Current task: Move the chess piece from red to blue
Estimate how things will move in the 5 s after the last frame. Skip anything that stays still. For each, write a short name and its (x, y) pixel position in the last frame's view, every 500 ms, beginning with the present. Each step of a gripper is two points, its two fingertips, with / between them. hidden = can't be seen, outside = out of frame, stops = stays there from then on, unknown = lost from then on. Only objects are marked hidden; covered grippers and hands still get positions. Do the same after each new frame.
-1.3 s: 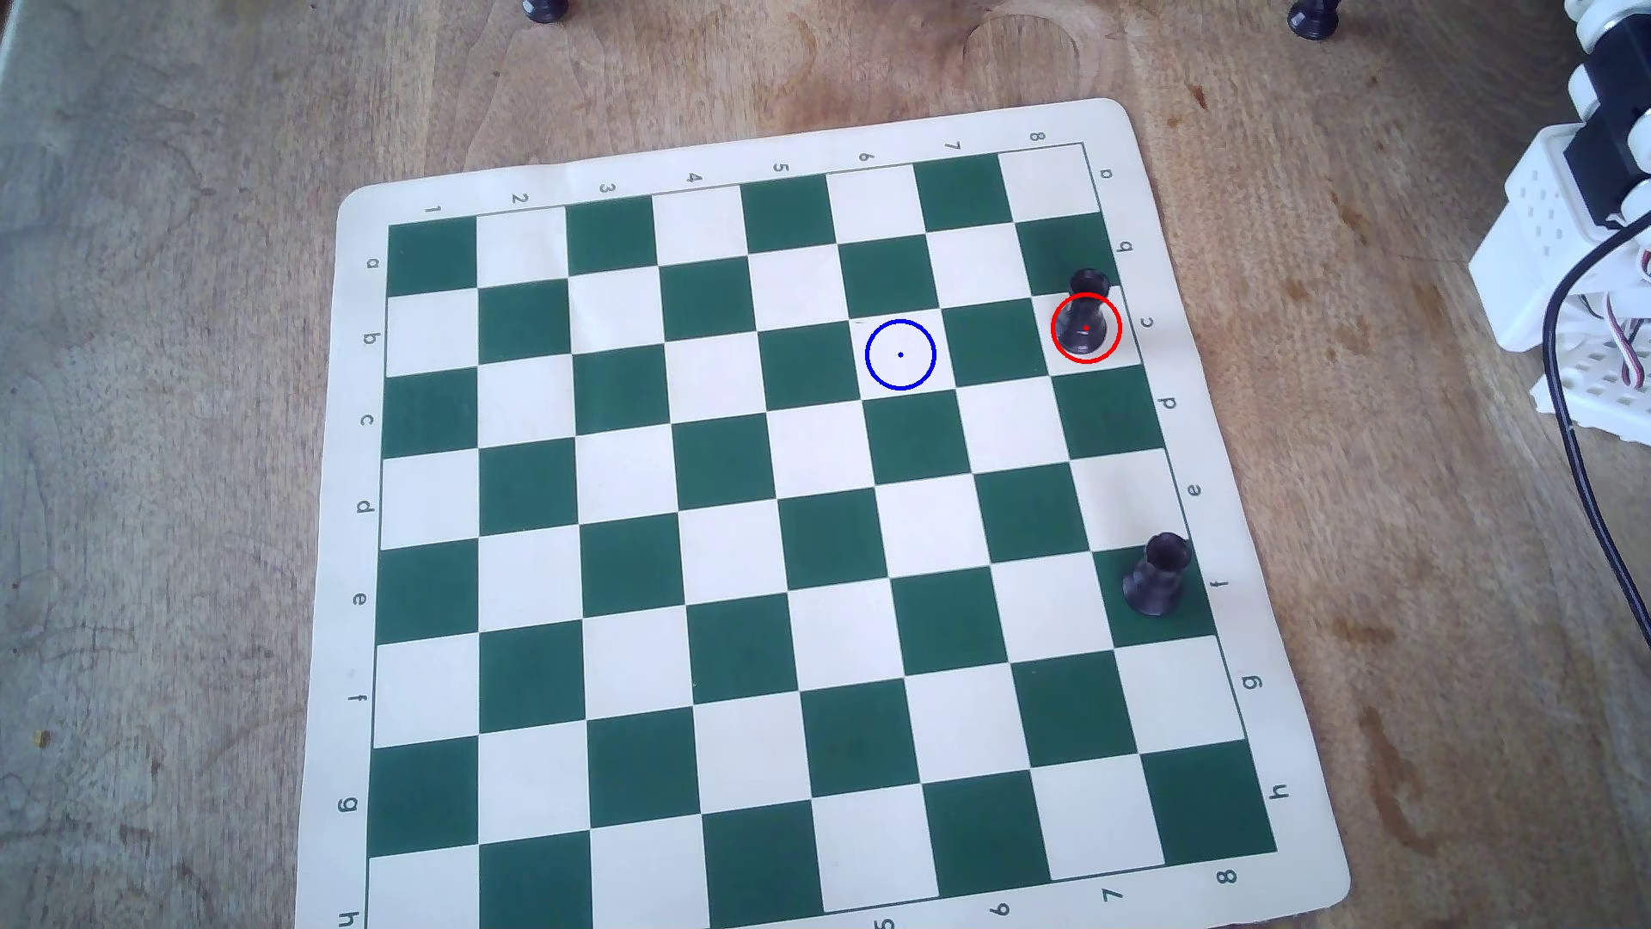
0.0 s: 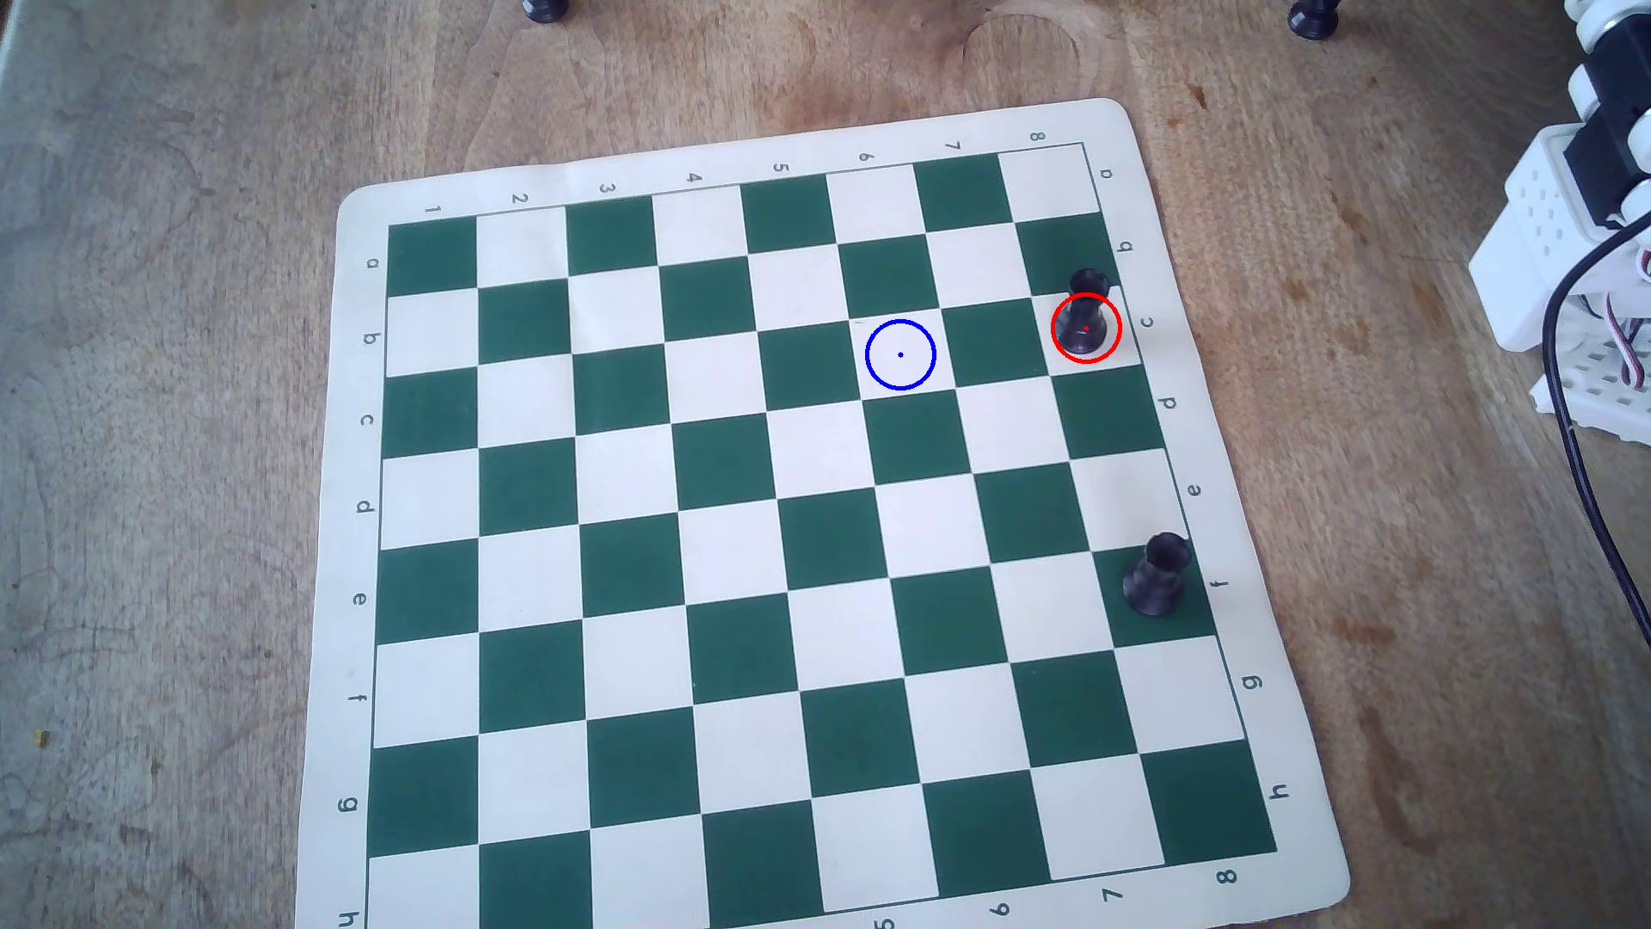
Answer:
gripper: outside outside outside outside/(1235, 27) (1245, 135)/(1250, 217) (1220, 252)/(1224, 318) (1181, 313)/(1181, 376) (1094, 309)/(1090, 373) (1084, 300)/(1081, 364) (1062, 277)/(1058, 339) (1047, 278)/(1044, 323)

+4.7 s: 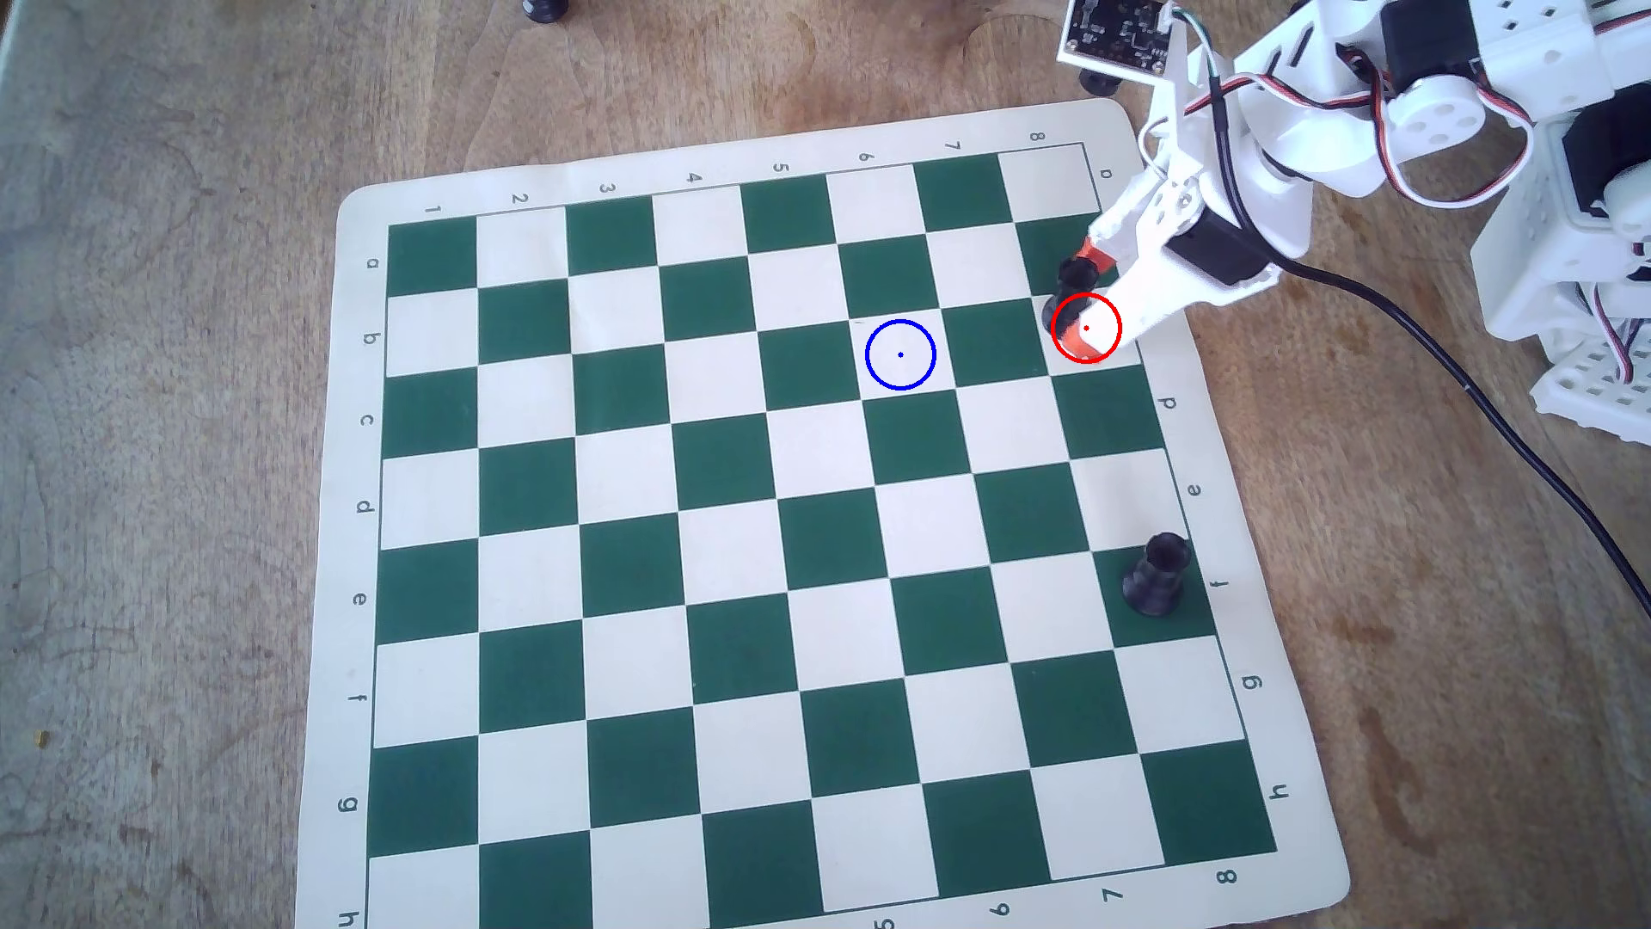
black chess rook: (1073, 302) (1073, 299) (1081, 291) (1097, 274) (1004, 270) (908, 336) stops
gripper: (1064, 282)/(1060, 333) (1046, 278)/(1043, 315) (1050, 273)/(1049, 285) (1095, 245)/(1095, 258) (984, 249)/(983, 262) (884, 314)/(881, 326) (878, 318)/(876, 330) (887, 334)/(885, 347) (880, 326)/(878, 338) (887, 312)/(872, 386) (1103, 273)/(1108, 319)

